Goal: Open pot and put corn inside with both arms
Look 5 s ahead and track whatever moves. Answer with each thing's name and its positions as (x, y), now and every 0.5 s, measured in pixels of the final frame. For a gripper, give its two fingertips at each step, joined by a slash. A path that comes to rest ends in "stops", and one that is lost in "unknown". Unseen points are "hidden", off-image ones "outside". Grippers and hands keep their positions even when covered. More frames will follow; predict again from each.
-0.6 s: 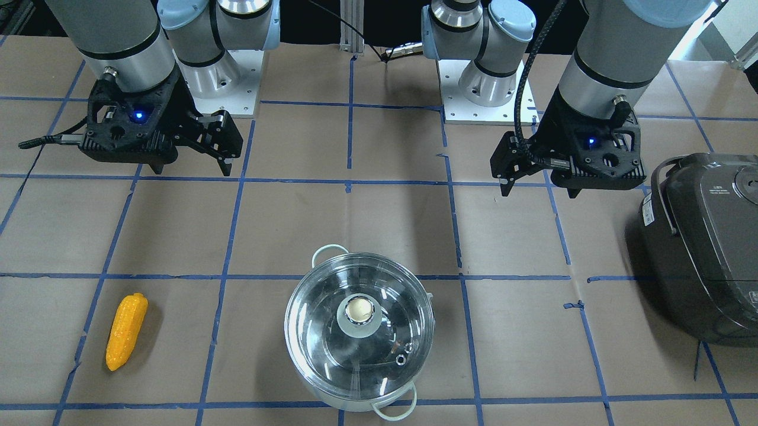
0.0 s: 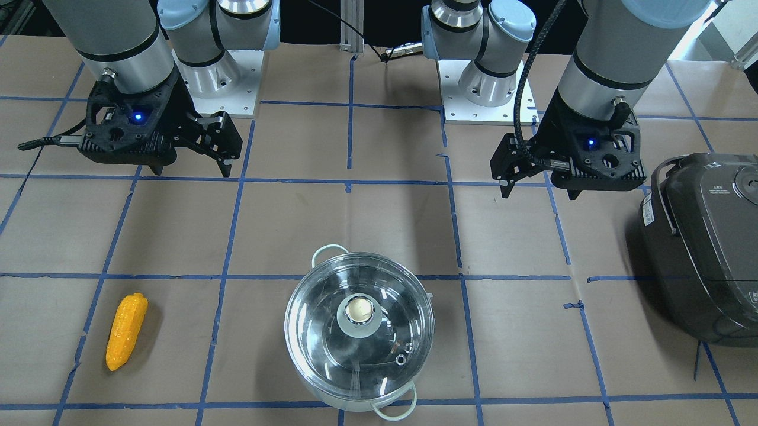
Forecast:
yellow corn cob: (127, 330) (127, 330) (127, 330) (127, 330) (127, 330) (128, 330) (110, 322) (112, 274) (120, 217) (146, 244) (231, 293)
glass pot lid: (359, 324) (359, 324) (359, 324) (359, 324) (359, 324) (359, 324) (359, 324) (357, 326) (355, 327) (392, 316) (469, 322)
robot's left gripper: (565, 197)/(505, 195) (560, 198)/(500, 194) (557, 207)/(496, 205) (448, 267)/(384, 264) (374, 316)/(314, 313) (371, 310)/(314, 307) (374, 308)/(318, 304) (376, 309)/(323, 306) (371, 310)/(333, 308) (381, 303)/(350, 302) (486, 292)/(452, 293)
robot's right gripper: (229, 175)/(167, 173) (223, 191)/(161, 188) (180, 254)/(111, 251) (118, 329)/(59, 326) (149, 338)/(102, 336) (151, 333)/(119, 333) (129, 329)/(108, 329) (136, 282)/(111, 283) (147, 218)/(120, 218) (157, 233)/(130, 234) (243, 302)/(215, 304)

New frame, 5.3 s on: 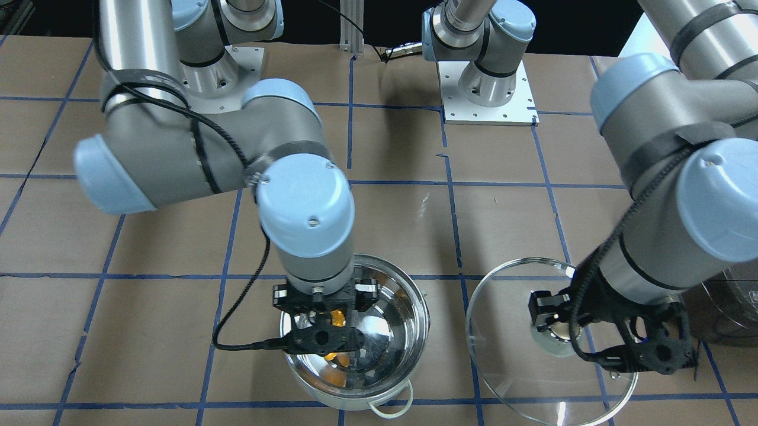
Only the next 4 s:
yellow corn cob: (338, 333) (348, 335) (358, 337) stops
glass pot lid: (552, 342) (544, 347) (536, 351) stops
robot's left gripper: (567, 322)/(535, 324) (574, 350)/(548, 352) (558, 346)/(534, 348) (570, 336)/(526, 341) (586, 260)/(534, 267) (569, 195)/(511, 197) stops
robot's right gripper: (341, 315)/(316, 316) (376, 316)/(354, 318) (385, 310)/(339, 316) (345, 278)/(287, 280) (253, 185)/(196, 180) (249, 185)/(193, 181) (250, 183)/(188, 181) (251, 181)/(188, 179) (250, 177)/(187, 175)

